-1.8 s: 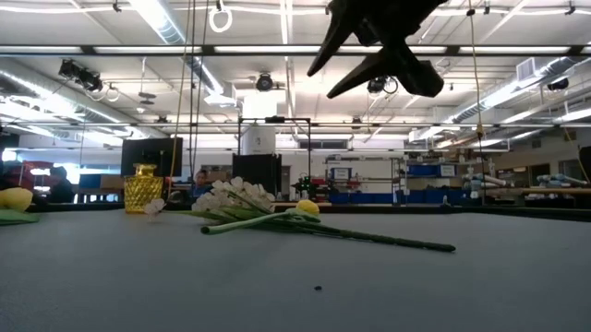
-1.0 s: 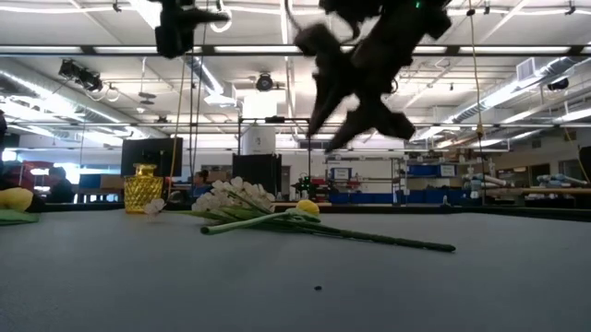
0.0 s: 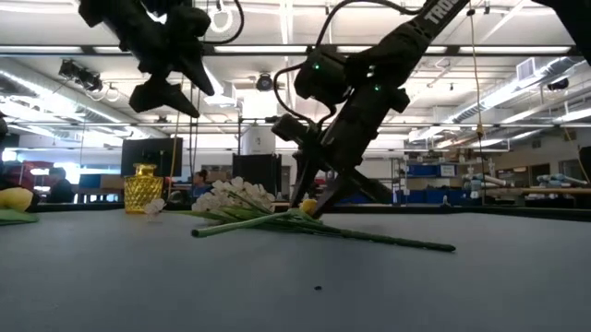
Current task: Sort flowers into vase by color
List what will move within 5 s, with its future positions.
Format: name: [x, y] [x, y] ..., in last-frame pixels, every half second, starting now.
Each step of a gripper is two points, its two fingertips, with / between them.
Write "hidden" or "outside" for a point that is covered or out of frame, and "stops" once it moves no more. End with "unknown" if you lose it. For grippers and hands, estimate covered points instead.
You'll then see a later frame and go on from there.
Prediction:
yellow tulip: [260, 219] [275, 187] [276, 135] [270, 98] [271, 100] [230, 90] [190, 80] [160, 80] [146, 97] [151, 114] [155, 132]
white flower bunch: [277, 216] [266, 218] [259, 219] stops
robot's left gripper: [198, 116]/[212, 95] [202, 116]/[212, 98] [220, 97]/[227, 76] [257, 77]/[261, 55] [272, 77]/[274, 66] [256, 72]/[256, 71] [194, 53]/[194, 53] [160, 60]/[160, 60] [149, 74]/[150, 74] [147, 95]/[156, 94] [134, 87]/[148, 85]
robot's right gripper: [289, 211]/[306, 222] [289, 197]/[290, 198] [274, 105]/[275, 105] [272, 59]/[272, 59] [270, 55]/[270, 55] [273, 52]/[278, 62] [280, 62]/[287, 75] [285, 71]/[291, 84] [285, 72]/[292, 85] [305, 112]/[317, 126] [336, 138]/[352, 150]

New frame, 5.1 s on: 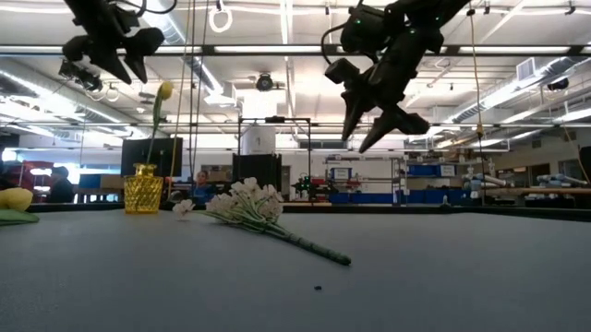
white flower bunch: hidden hidden hidden hidden hidden hidden hidden hidden [499, 88] [367, 53] [236, 19]
robot's left gripper: [130, 83]/[145, 82] [157, 60]/[166, 51] [195, 19]/[198, 2] [217, 2]/outside outside outside outside outside outside outside outside
robot's right gripper: [342, 140]/[359, 152] [378, 125]/[400, 140] [440, 103]/[466, 124] outside outside outside outside outside outside outside outside

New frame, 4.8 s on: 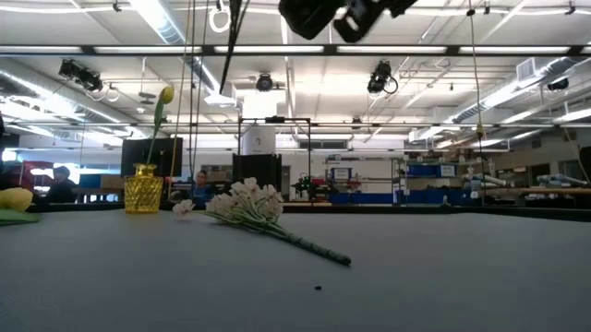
white flower bunch: [235, 18] [237, 20] [231, 24] [220, 30] [209, 36] [191, 44] [171, 52] [155, 67] [146, 85] [135, 110] [125, 133]
robot's left gripper: outside [232, 2]/outside [250, 12]/[242, 8] [247, 19]/[246, 18] [225, 19]/[225, 19] [203, 50]/[204, 49] [171, 66]/[171, 66] [160, 79]/[160, 78] [153, 97]/[154, 97] [143, 117]/[144, 117] [136, 132]/[148, 129]
robot's right gripper: outside outside outside outside outside outside [280, 24]/[287, 49] [287, 51]/[294, 70] [288, 52]/[295, 70] [289, 56]/[297, 73] [300, 79]/[311, 95]

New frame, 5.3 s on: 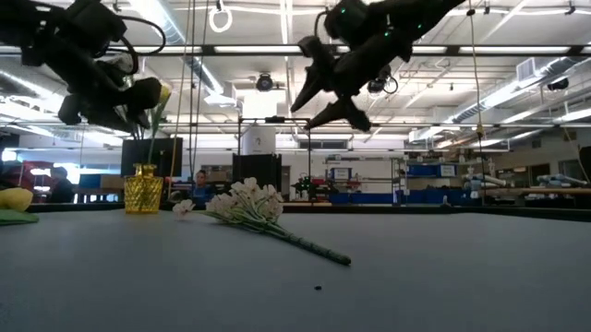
yellow tulip: [7, 208] [7, 208] [7, 208] [7, 208] [7, 208] [7, 208] [7, 208] [8, 209] [18, 211] [49, 212] [56, 213]
robot's left gripper: [132, 130]/[149, 126] [118, 114]/[145, 108] [108, 91]/[138, 83] [91, 95]/[125, 82] [95, 108]/[129, 102] [80, 135]/[118, 130] outside/[47, 180] outside/[6, 209] outside/[6, 221] [29, 216]/[32, 216] [33, 231]/[52, 230]
robot's right gripper: [291, 109]/[304, 126] [270, 135]/[285, 154] [279, 145]/[294, 163] [277, 145]/[293, 163] [277, 144]/[293, 162] [292, 156]/[309, 173] [295, 155]/[312, 172] [299, 158]/[316, 175] stops

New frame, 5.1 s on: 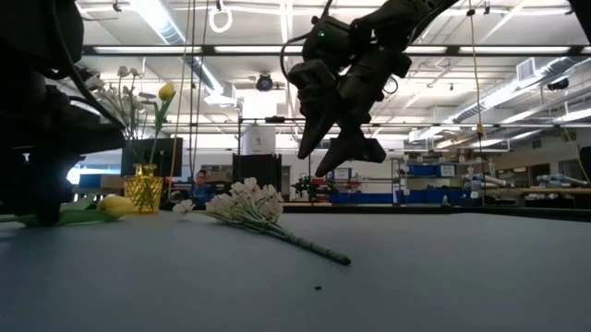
yellow tulip: [57, 213] [74, 207] [128, 144] [176, 115] [183, 103] [169, 94] [160, 97] [154, 108] [153, 120] [155, 133] [155, 136]
robot's left gripper: [35, 231]/[51, 230] [61, 218]/[63, 218] [151, 137]/[152, 136] [208, 83]/[209, 82] [193, 81]/[193, 80] [174, 72]/[175, 72] [162, 73]/[163, 73] [157, 87]/[158, 87] [148, 111]/[155, 109] [139, 128]/[156, 123] [143, 133]/[158, 128]
robot's right gripper: [300, 156]/[317, 175] [302, 157]/[319, 175] [302, 157]/[320, 175] [299, 158]/[316, 175] [299, 164]/[314, 177] [296, 163]/[310, 176] [295, 162]/[309, 175] [297, 163]/[310, 176] [295, 163]/[312, 177] [287, 159]/[305, 172] [294, 163]/[311, 177]

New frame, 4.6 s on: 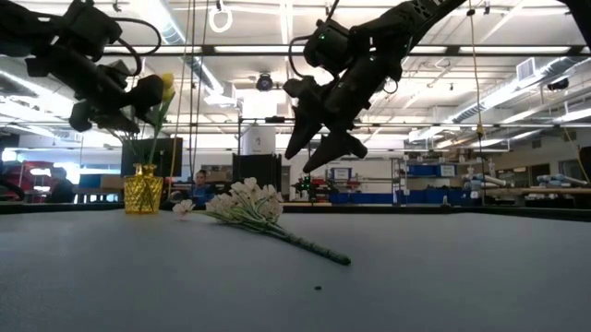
white flower bunch: [259, 219] [259, 219] [259, 219] [259, 219] [259, 219] [251, 216] [244, 207] [239, 172] [237, 126] [235, 80] [233, 54]
robot's left gripper: [141, 130]/[158, 124] [144, 133]/[158, 128] [149, 138]/[160, 133] [138, 146]/[158, 132] [111, 126]/[133, 111] [138, 127]/[153, 102] [148, 140]/[162, 113] [157, 132]/[169, 104] [186, 104]/[193, 71] [223, 70]/[223, 32] [227, 72]/[226, 38]
robot's right gripper: [286, 158]/[304, 172] [294, 164]/[311, 177] [300, 166]/[316, 180] [297, 160]/[315, 177] [286, 160]/[311, 180] [248, 212]/[277, 231] [257, 224]/[266, 231] [246, 152]/[247, 152] [241, 59]/[241, 59] [238, 51]/[238, 51] [239, 52]/[239, 52]

